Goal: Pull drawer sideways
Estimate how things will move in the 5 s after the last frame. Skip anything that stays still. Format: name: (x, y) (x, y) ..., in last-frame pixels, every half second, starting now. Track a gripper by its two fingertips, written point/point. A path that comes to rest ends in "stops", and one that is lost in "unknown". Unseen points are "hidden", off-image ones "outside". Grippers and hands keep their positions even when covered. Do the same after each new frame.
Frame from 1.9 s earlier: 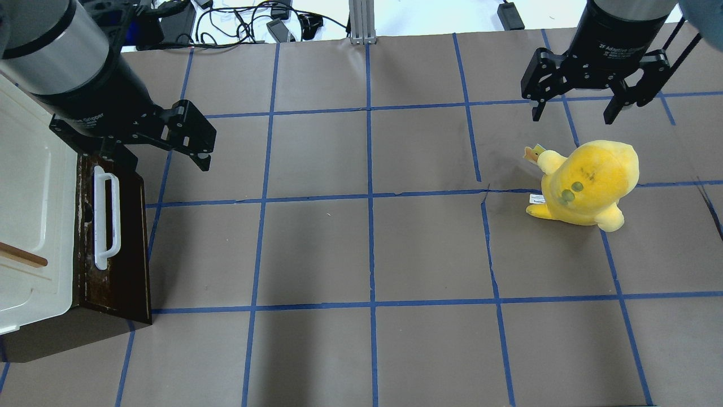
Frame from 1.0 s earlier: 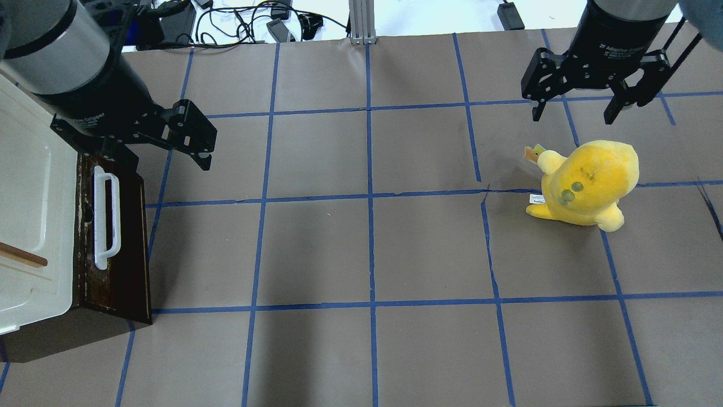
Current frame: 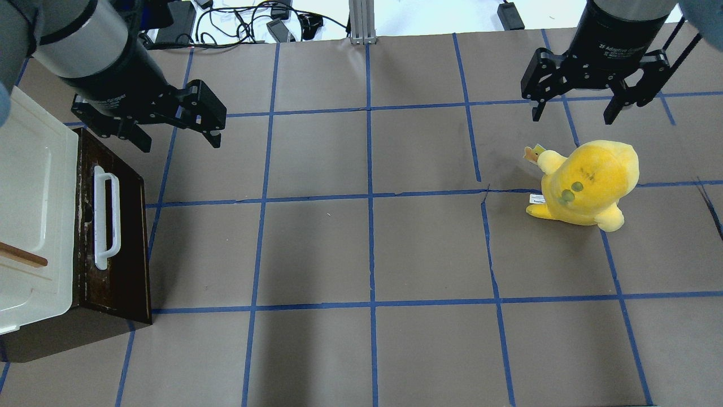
robot's left gripper: (162, 151)/(224, 145) (205, 184)/(261, 183) (215, 211)/(262, 221) (176, 198)/(215, 224) (148, 176)/(178, 211) (121, 174)/(151, 209) (95, 181)/(127, 214) (94, 190)/(125, 219) (99, 200)/(119, 218) (101, 206)/(112, 217) (101, 205)/(111, 215)

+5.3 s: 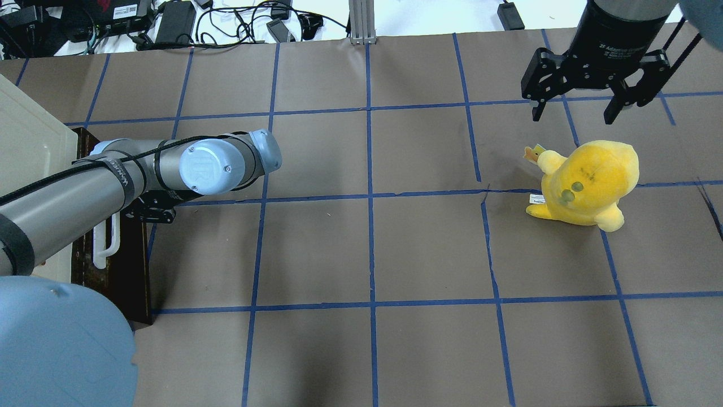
wooden drawer with white handle: (70, 220) (72, 216) (77, 216) (83, 216) (91, 216) (99, 216) (107, 216) (113, 216) (122, 215) (123, 215) (127, 218)
robot's left gripper: (102, 202)/(112, 213) (105, 199)/(115, 209) (109, 199)/(119, 209) (116, 197)/(125, 208) (121, 196)/(131, 207) (132, 194)/(141, 205) (144, 191)/(153, 202) (153, 190)/(161, 201) (160, 189)/(168, 200) (161, 186)/(169, 198) (162, 170)/(188, 203)

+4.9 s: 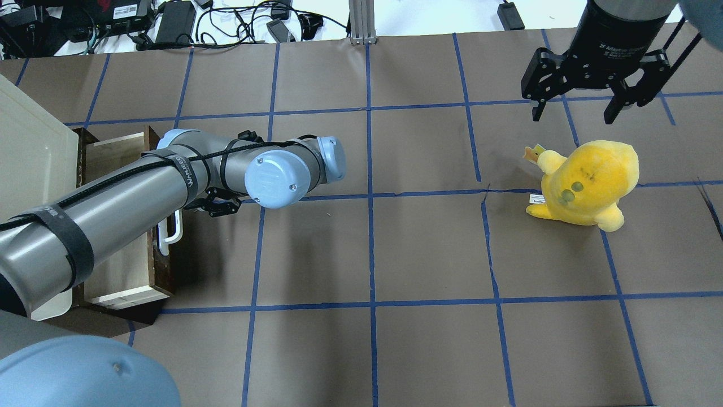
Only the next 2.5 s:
robot's left gripper: (159, 174)/(181, 203) (179, 167)/(215, 197) (218, 162)/(272, 173) (187, 138)/(249, 133) (160, 134)/(222, 122) (157, 136)/(220, 124)

